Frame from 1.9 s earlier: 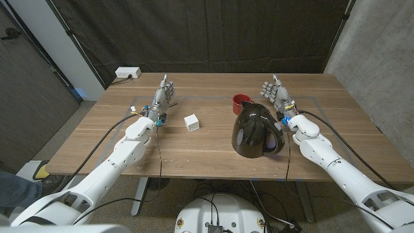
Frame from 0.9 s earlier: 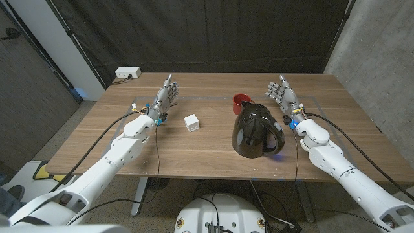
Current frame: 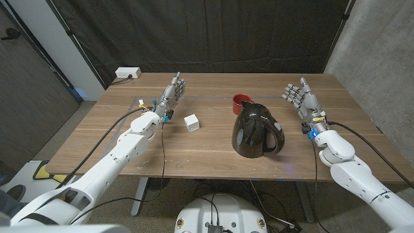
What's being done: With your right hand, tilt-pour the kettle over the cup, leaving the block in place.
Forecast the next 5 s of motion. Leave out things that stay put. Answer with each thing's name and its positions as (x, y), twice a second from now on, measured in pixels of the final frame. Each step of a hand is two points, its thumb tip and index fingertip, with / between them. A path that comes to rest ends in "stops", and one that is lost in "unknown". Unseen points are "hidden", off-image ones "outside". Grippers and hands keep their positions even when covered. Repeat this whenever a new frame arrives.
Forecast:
left robot hand: (179, 72)/(184, 80) (179, 74)/(183, 81) (177, 76)/(181, 83) (175, 78)/(180, 85) (176, 78)/(180, 85) (178, 80)/(182, 86) (180, 79)/(185, 86) (182, 79)/(187, 85) (184, 78)/(188, 84) stops
right robot hand: (302, 78)/(289, 85) (305, 83)/(291, 89) (306, 91)/(292, 96) (307, 98)/(292, 103) (307, 106)/(292, 109) (301, 113)/(287, 114) (292, 120)/(283, 119) (280, 125)/(277, 123) (271, 132)/(275, 124) (268, 135)/(274, 124) (269, 137)/(275, 124)

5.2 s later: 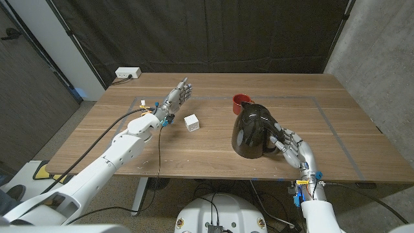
black kettle: (256, 131) (256, 131) (256, 130) (257, 129) (257, 129) (257, 128) (257, 128) (259, 127) (261, 125) (265, 119) (270, 111)
left robot hand: (187, 78)/(191, 85) (188, 78)/(192, 85) (187, 78)/(191, 85) (186, 78)/(191, 86) (186, 80)/(190, 87) (186, 81)/(191, 88) (187, 80)/(193, 87) (187, 80)/(192, 86) (185, 79)/(190, 85) (180, 77)/(186, 84) (177, 75)/(182, 82)
right robot hand: (270, 137)/(275, 124) (268, 136)/(275, 124) (265, 135)/(276, 122) (263, 132)/(276, 121) (262, 130)/(275, 120) (262, 129)/(273, 119) (263, 128)/(273, 119) (265, 126)/(275, 117) (268, 122)/(278, 114) (273, 116)/(284, 108) (279, 109)/(290, 100)

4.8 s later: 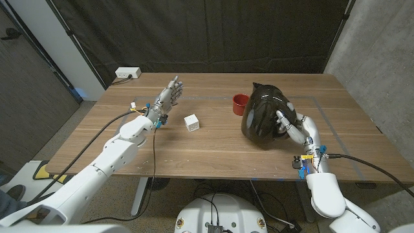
black kettle: (268, 113) (273, 108) (277, 104) (278, 101) (278, 99) (279, 97) (279, 96) (279, 96) (277, 96) (275, 97) (274, 99)
right robot hand: (277, 111)/(288, 103) (283, 104)/(293, 95) (286, 97)/(296, 87) (284, 92)/(293, 80) (282, 88)/(289, 76) (280, 84)/(286, 71) (279, 82)/(282, 69) (276, 82)/(278, 69) (272, 81)/(272, 69) (269, 84)/(268, 71) (266, 87)/(265, 75)

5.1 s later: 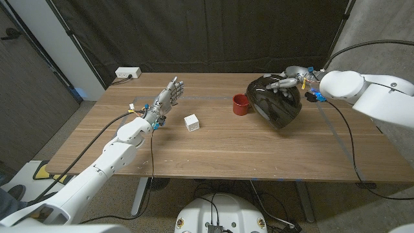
black kettle: (274, 100) (275, 100) (276, 98) (275, 97) (276, 94) (274, 92) (270, 90) (267, 89) (266, 88) stops
right robot hand: (266, 87)/(264, 76) (265, 88)/(262, 77) (265, 87)/(260, 76) (263, 87)/(258, 76) (262, 85)/(257, 75) (259, 82)/(253, 73) (255, 81)/(248, 72) (252, 82)/(245, 73) stops

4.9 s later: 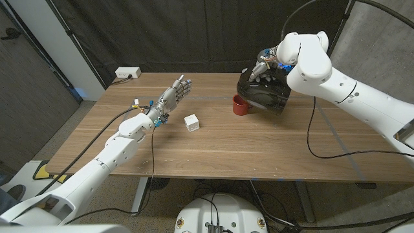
black kettle: (264, 87) (265, 87) (268, 88) (272, 89) (276, 90) (278, 92) (279, 96) (278, 104) (272, 109) (270, 115) (269, 119)
left robot hand: (183, 75)/(190, 80) (182, 74)/(190, 80) (183, 73)/(190, 79) (185, 72)/(192, 79) (187, 72)/(194, 78) (189, 71)/(195, 78) (192, 71)/(197, 78) stops
right robot hand: (250, 80)/(243, 71) (251, 78)/(245, 69) (256, 77)/(251, 66) (262, 76)/(260, 64) (268, 76)/(268, 63) (275, 78)/(278, 65) (279, 82)/(285, 69) (282, 93)/(290, 80) (279, 100)/(289, 88) (279, 108)/(289, 97) (276, 114)/(286, 104)

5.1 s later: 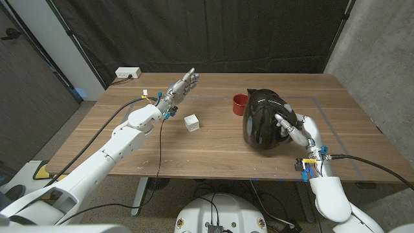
black kettle: (269, 120) (267, 124) (266, 127) (266, 129) (264, 130) stops
right robot hand: (276, 115)/(285, 105) (273, 120)/(282, 110) (272, 124)/(281, 115) (271, 126)/(279, 116) (269, 129)/(278, 120) (268, 130)/(279, 122) (268, 131)/(277, 124) (272, 131)/(279, 125) (278, 129)/(279, 126) (285, 129)/(278, 125) (294, 124)/(284, 130)

